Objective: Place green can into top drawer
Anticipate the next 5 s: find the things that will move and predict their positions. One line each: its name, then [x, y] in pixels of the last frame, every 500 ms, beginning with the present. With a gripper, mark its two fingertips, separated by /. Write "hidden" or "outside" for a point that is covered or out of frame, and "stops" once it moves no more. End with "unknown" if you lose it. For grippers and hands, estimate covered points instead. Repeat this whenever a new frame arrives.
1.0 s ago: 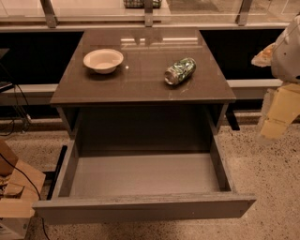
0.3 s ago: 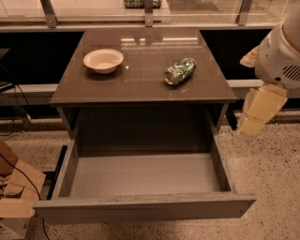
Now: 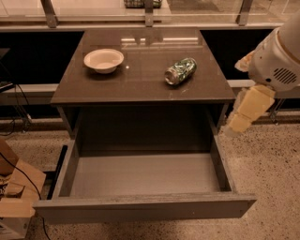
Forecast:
green can: [180, 71] [180, 71] [180, 71] [180, 71] [180, 71] [180, 71] [180, 71] [179, 71] [175, 69] [173, 69] [170, 67]
robot gripper with yellow fingers: [229, 133]/[237, 66] [211, 122]/[223, 66] [198, 110]/[210, 61] [194, 109]/[208, 60] [177, 107]/[200, 60] [165, 99]/[188, 64] [160, 94]/[182, 66] [158, 90]/[179, 66] [155, 85]/[176, 64] [153, 81]/[173, 61] [152, 78]/[170, 60]

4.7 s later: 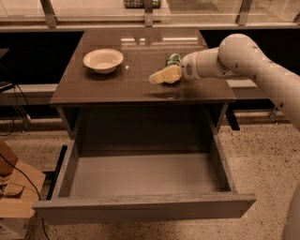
green can: [172, 68] [168, 66] [164, 64] [161, 59] [156, 54] [152, 65] [152, 98] [152, 131] [150, 147] [148, 156] [151, 170]
robot gripper with yellow fingers: [152, 80]/[172, 60] [152, 78]/[169, 60] [153, 75]/[167, 61] [154, 72]/[165, 59] [154, 71]/[165, 55] [154, 83]/[165, 64] [161, 116]/[165, 93] [167, 149]/[165, 122] [166, 163]/[162, 136] [164, 172]/[160, 145] [165, 185]/[163, 158]

